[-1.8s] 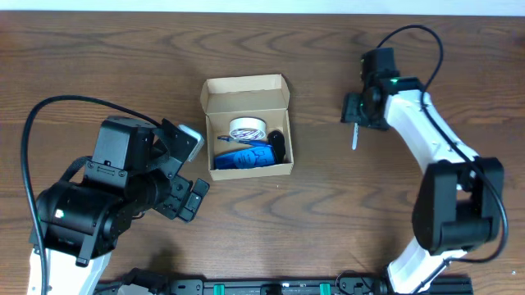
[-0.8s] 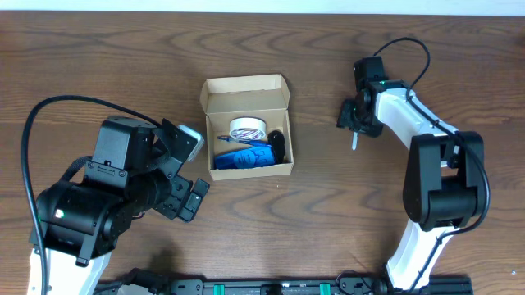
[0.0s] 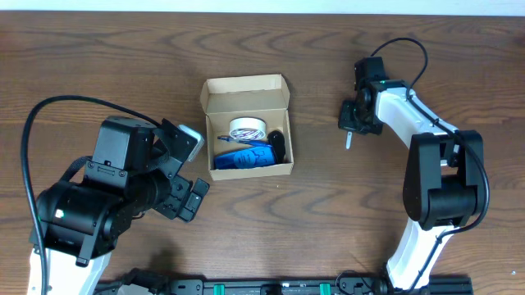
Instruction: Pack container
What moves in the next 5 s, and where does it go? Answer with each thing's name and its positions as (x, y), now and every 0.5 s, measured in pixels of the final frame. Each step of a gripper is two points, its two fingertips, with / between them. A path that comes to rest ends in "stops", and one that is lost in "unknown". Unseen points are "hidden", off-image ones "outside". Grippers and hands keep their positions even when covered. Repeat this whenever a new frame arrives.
white marker with black cap: (352, 123) (325, 67) (255, 123) (244, 141) (240, 141) stops
robot's left gripper: (168, 162)/(207, 188) (168, 162)/(207, 188) (168, 162)/(207, 188) (168, 162)/(207, 188) (168, 162)/(207, 188) (168, 162)/(207, 188) (170, 156)/(209, 182) (173, 124)/(215, 142) (158, 94)/(174, 93) (186, 106)/(186, 106) (208, 100)/(208, 99)
robot's right gripper: (351, 126)/(351, 127) (319, 68)/(320, 68) (259, 129)/(259, 128) (253, 147)/(253, 146) (255, 159)/(253, 137) (260, 108)/(260, 108) (333, 75)/(333, 75) (331, 101)/(331, 101) (317, 94)/(317, 94) (301, 103)/(301, 103) (285, 100)/(285, 100)

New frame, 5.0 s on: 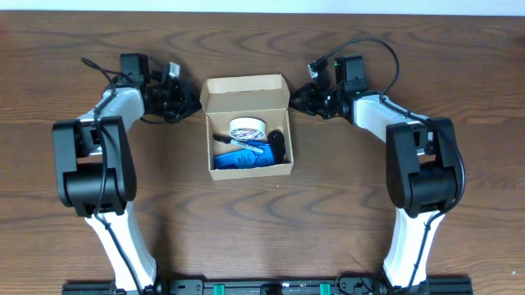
cardboard box with hinged lid: (248, 128) (248, 115) (248, 115) (249, 126) (249, 143) stops
robot's left gripper: (208, 100)/(208, 99) (215, 86)/(215, 85) (217, 71)/(217, 71) (212, 65)/(212, 65) (217, 104)/(218, 104) (205, 108)/(206, 108) (201, 127)/(202, 127) (206, 148)/(207, 148) (207, 152)/(208, 152) stops
robot's right gripper: (285, 100)/(285, 100) (278, 86)/(278, 86) (276, 69)/(276, 69) (272, 68)/(272, 68) (263, 83)/(263, 83) (275, 76)/(275, 76) (280, 110)/(280, 110) (275, 145)/(275, 145) (276, 150)/(276, 150) (284, 157)/(284, 157) (283, 160)/(283, 160)

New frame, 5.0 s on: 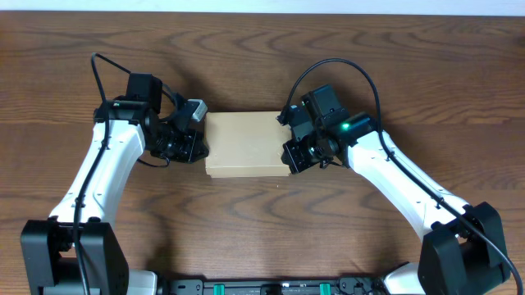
robot's left gripper: (207, 152)/(208, 152) (203, 147)/(204, 147) (182, 165)/(194, 173) (168, 180)/(206, 203) (168, 180)/(206, 203) (153, 186)/(196, 210) (153, 179)/(195, 193) (160, 182)/(197, 191) stops
robot's right gripper: (283, 160)/(283, 160) (284, 141)/(284, 141) (303, 153)/(316, 146) (308, 196)/(345, 178) (308, 197)/(345, 180) (308, 197)/(345, 180) (308, 197)/(345, 180) (308, 197)/(345, 180) (308, 197)/(345, 180) (308, 197)/(345, 180) (325, 190)/(365, 167)

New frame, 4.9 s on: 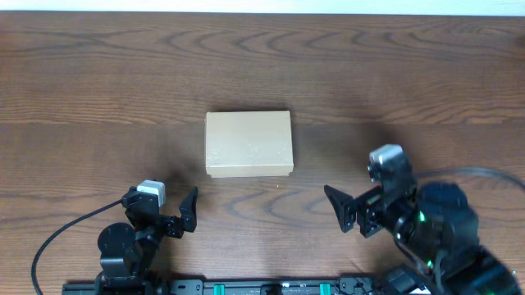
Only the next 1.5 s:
robot's right gripper: (324, 187)/(365, 165) (319, 203)/(355, 182) (317, 203)/(351, 184) (317, 203)/(351, 184)

